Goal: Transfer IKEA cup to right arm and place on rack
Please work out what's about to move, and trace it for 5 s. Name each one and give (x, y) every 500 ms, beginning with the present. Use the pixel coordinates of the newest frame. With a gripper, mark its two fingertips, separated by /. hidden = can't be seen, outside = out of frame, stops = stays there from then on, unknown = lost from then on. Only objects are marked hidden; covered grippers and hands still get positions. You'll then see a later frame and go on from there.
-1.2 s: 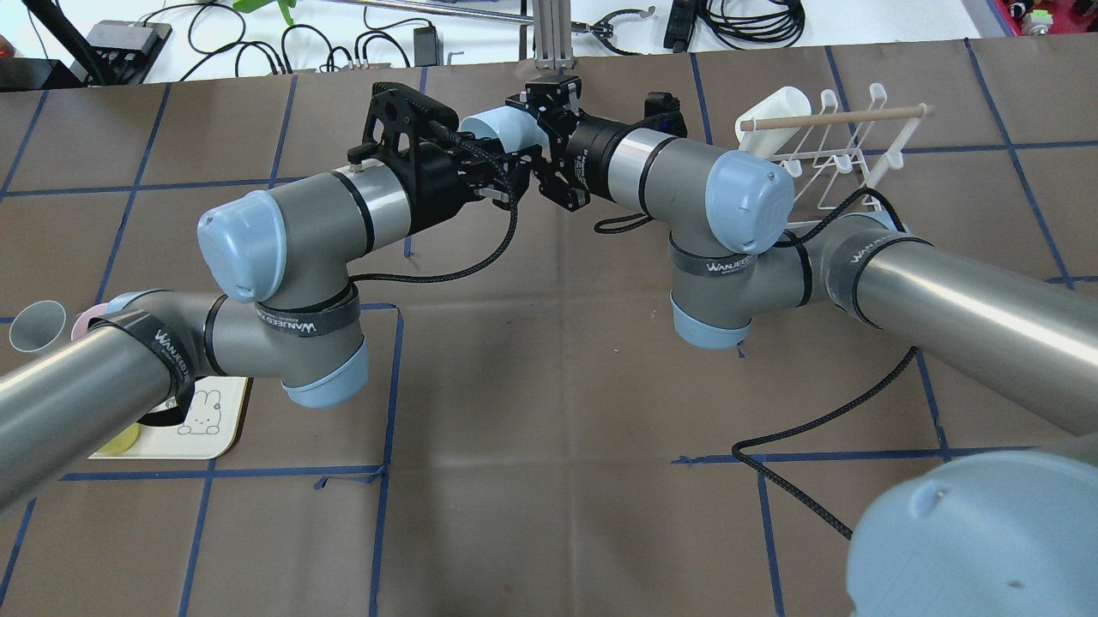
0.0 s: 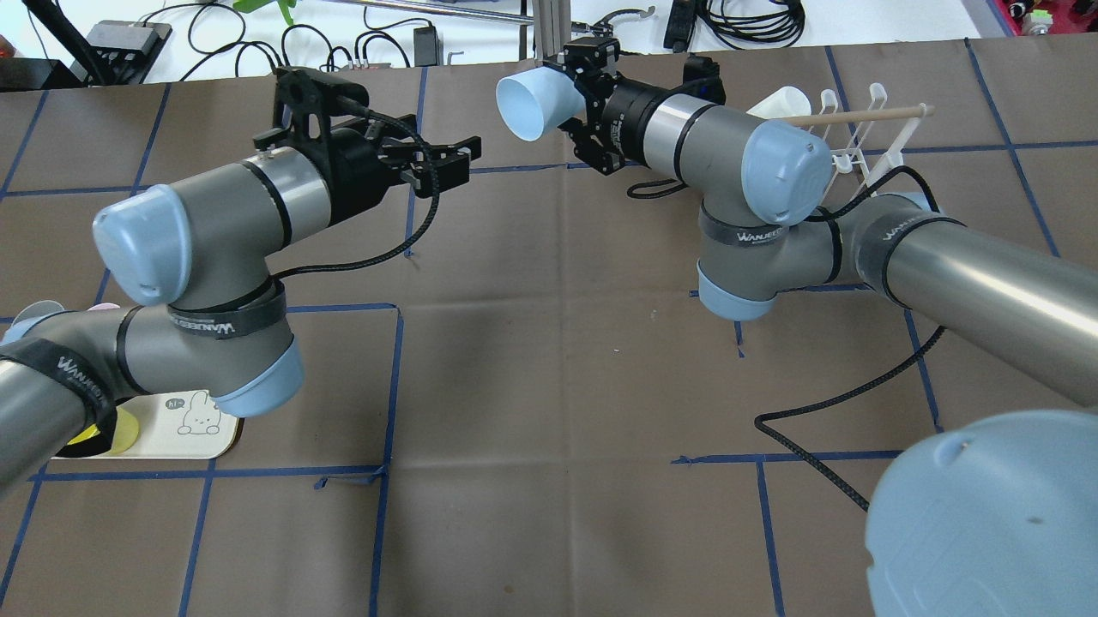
light blue cup: (539, 103) (624, 78) (708, 53) (758, 38) (897, 3) (905, 19) (898, 37) (886, 59) (859, 117) stops
robot's left gripper: (415, 124)/(474, 144) (337, 148)/(397, 152) (295, 170)/(356, 156) (284, 174)/(360, 165) (256, 184)/(342, 182) (259, 200)/(343, 200) stops
robot's right gripper: (553, 62)/(558, 113) (627, 22)/(640, 68) (695, 5)/(727, 32) outside outside (878, 20)/(928, 14) (869, 35)/(917, 30) (862, 52)/(908, 47) (861, 56)/(910, 52) (857, 57)/(922, 52) (869, 34)/(937, 28)

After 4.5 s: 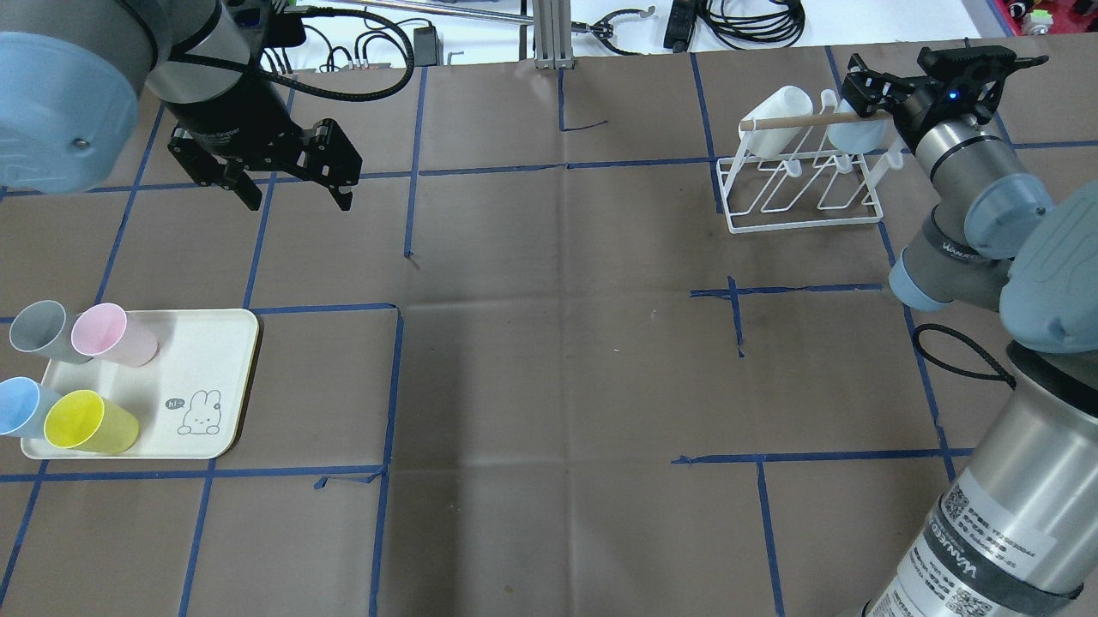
robot's right gripper: (856, 58)/(921, 53) (869, 35)/(936, 29) (872, 26)/(937, 28) (860, 11)/(928, 16) (791, 44)/(860, 49) (767, 134)/(842, 139) (761, 186)/(846, 182) (741, 231)/(829, 226) (743, 238)/(832, 233) (743, 230)/(833, 229) (743, 226)/(833, 225)

